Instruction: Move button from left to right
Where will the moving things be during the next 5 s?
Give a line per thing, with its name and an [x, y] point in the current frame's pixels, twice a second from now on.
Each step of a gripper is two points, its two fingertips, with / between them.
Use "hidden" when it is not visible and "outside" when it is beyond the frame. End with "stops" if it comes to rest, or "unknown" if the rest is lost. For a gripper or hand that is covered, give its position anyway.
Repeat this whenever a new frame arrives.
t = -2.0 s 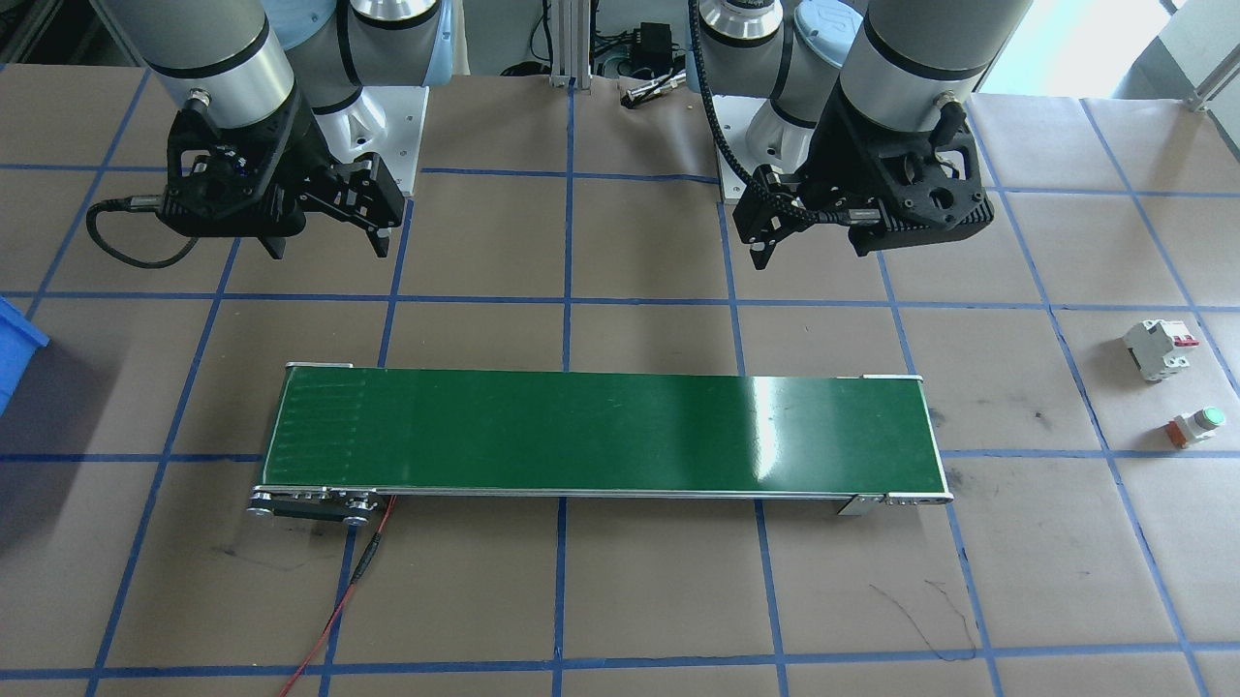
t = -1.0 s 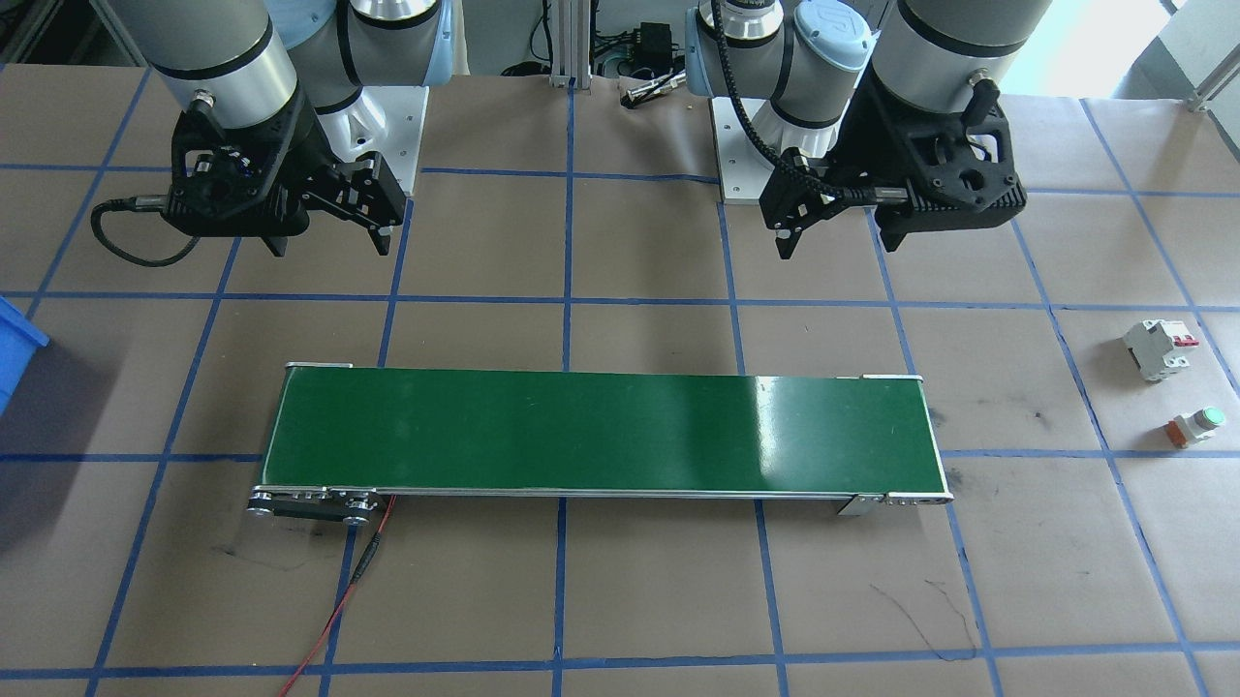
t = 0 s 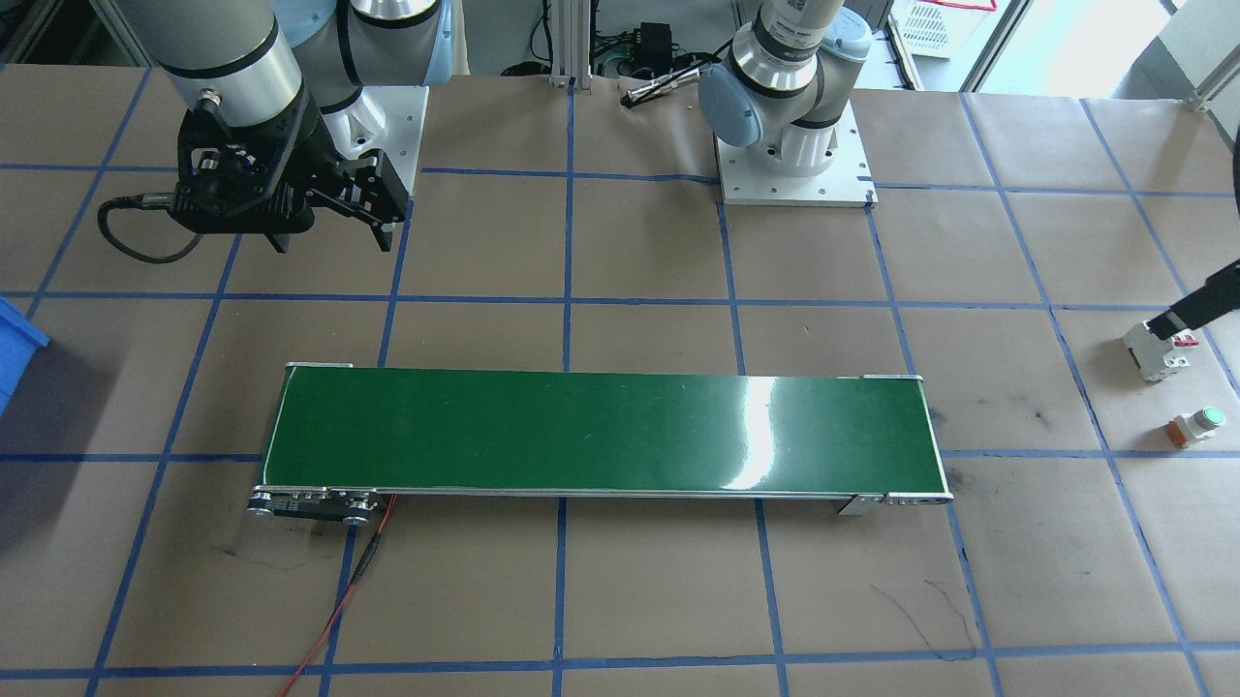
right gripper: [1151, 329]/[1186, 335] [1167, 354]/[1200, 359] [1184, 380]/[1214, 384] [1190, 397]/[1219, 402] [1187, 408]/[1216, 414] [1184, 418]/[1213, 426] [1179, 421]/[1209, 429] [1172, 423]/[1204, 429] [1171, 424]/[1202, 430] [1178, 424]/[1204, 430] [1195, 418]/[1214, 425]

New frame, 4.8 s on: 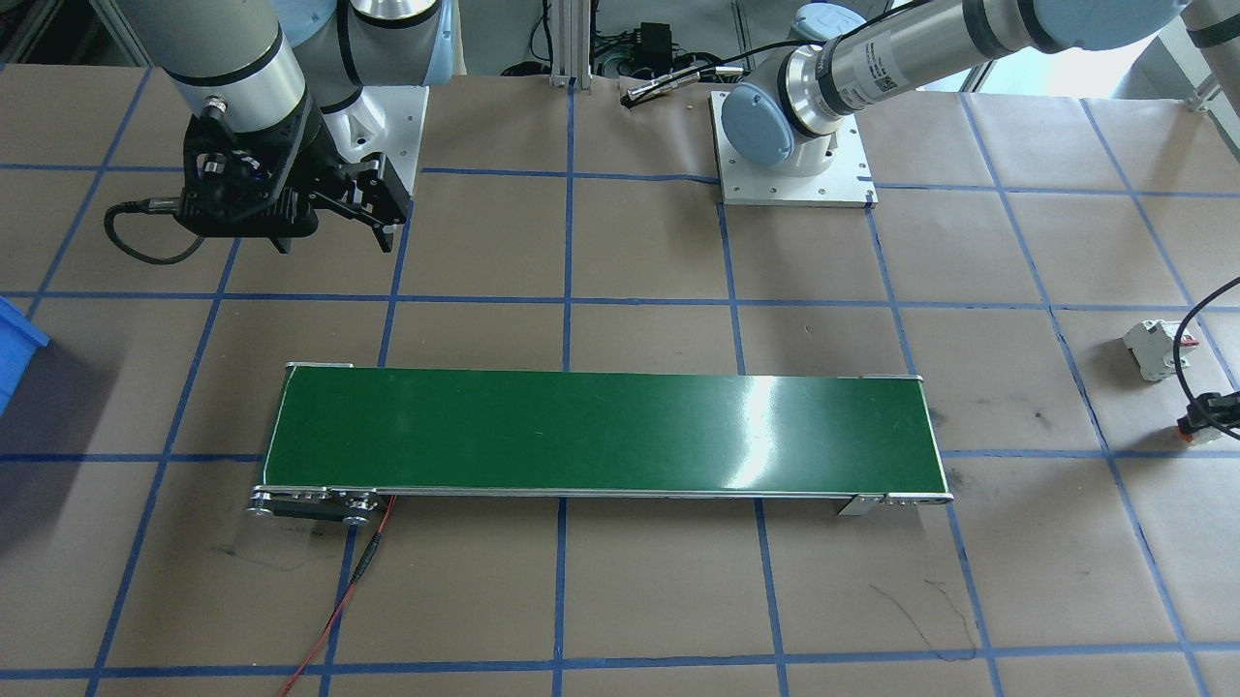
green push button with white and orange base: [1199, 426] [1226, 413] [1186, 392] [1085, 364] [1017, 372] [956, 389] [900, 405] [892, 409] [884, 414] [863, 412] [839, 410]
right gripper: [1182, 424]/[1205, 430] [1213, 410]/[1227, 418] [1174, 387]/[1189, 398] [1071, 358]/[1094, 370] [1002, 366]/[1025, 381] [943, 382]/[963, 401] [889, 397]/[906, 421] [884, 399]/[896, 425] [878, 401]/[887, 429] [886, 390]/[890, 435] [896, 379]/[896, 442]

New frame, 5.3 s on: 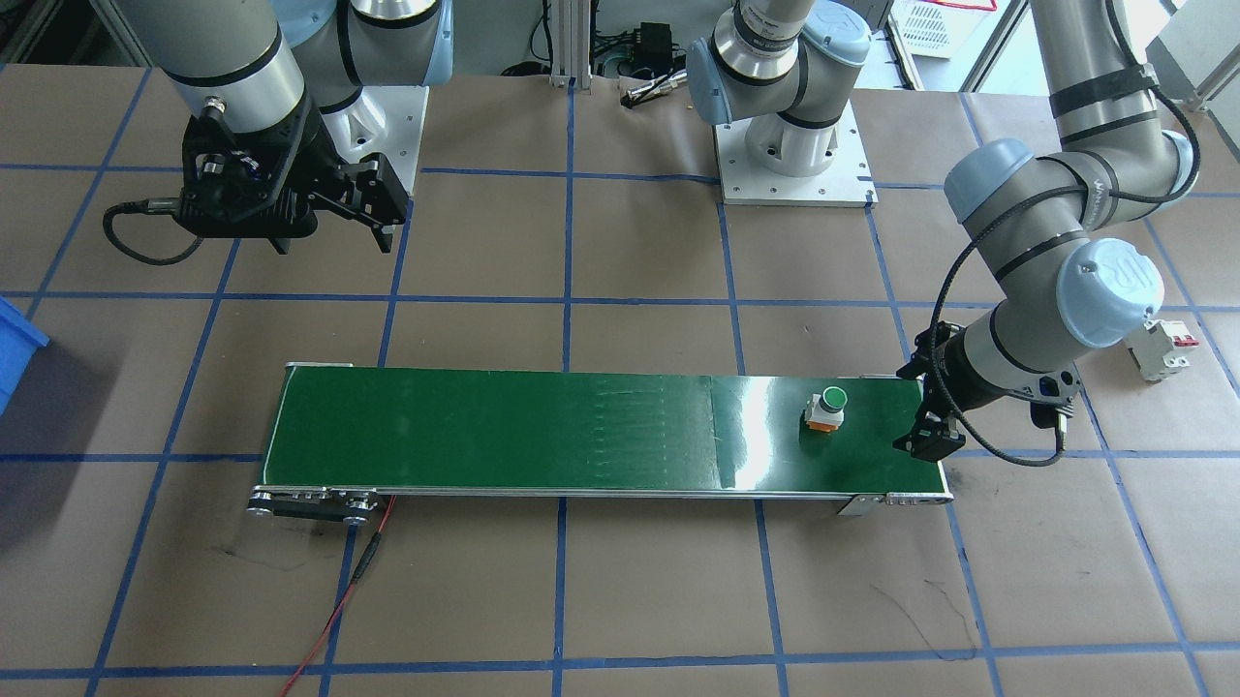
green push button with white and orange base: [825, 409] [786, 408] [756, 408] [725, 407] [676, 406] [622, 405] [569, 405] [523, 404] [477, 403] [432, 403] [386, 403]
left gripper: [281, 254]/[386, 252] [287, 270]/[391, 268] [311, 335]/[399, 320] [334, 400]/[407, 371] [342, 409]/[406, 381] [345, 405]/[402, 381] [350, 401]/[400, 382] [367, 403]/[412, 386] [383, 405]/[425, 390] [387, 408]/[425, 396] [371, 410]/[408, 404]
right gripper: [901, 372]/[899, 445] [916, 439]/[946, 444] [881, 388]/[963, 375] [846, 337]/[981, 306] [840, 299]/[975, 271] [842, 264]/[964, 245] [843, 232]/[953, 221] stops

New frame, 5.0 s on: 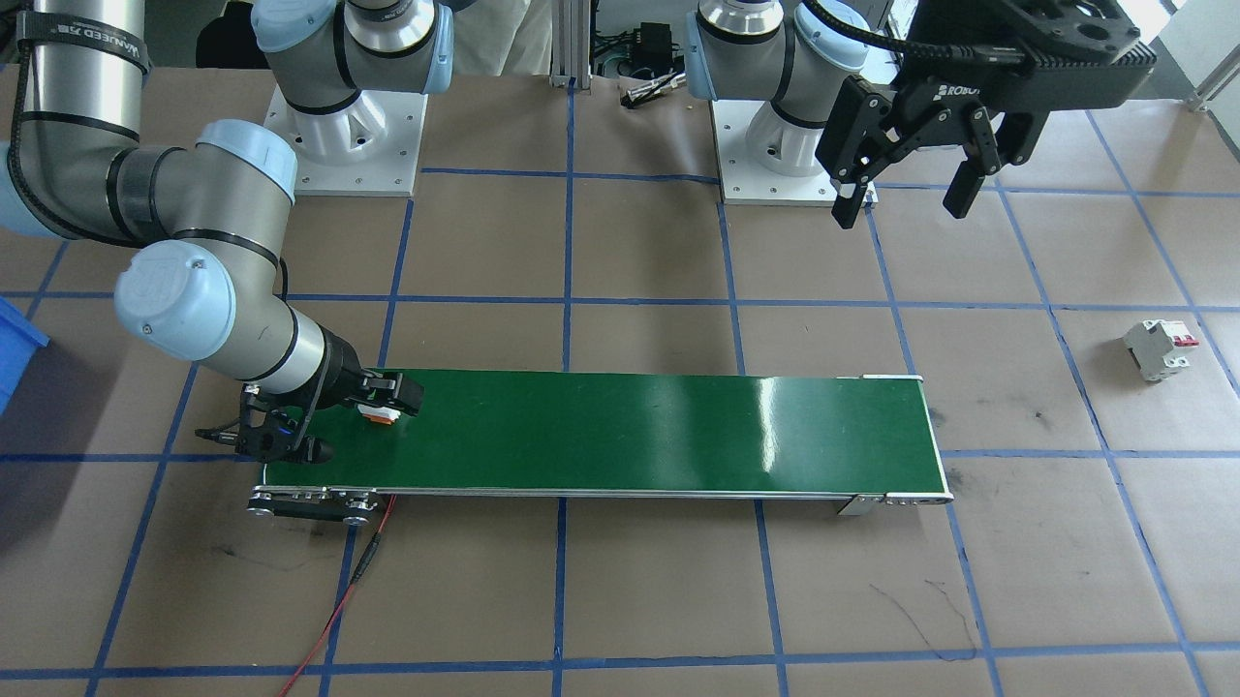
green push button with white and orange base: [382, 403] [272, 385] [162, 367] [58, 350] hidden hidden hidden hidden hidden hidden hidden
left gripper: [370, 410]/[407, 405] [259, 393]/[297, 384] [148, 376]/[186, 363] [43, 360]/[81, 343] outside outside outside outside outside outside outside

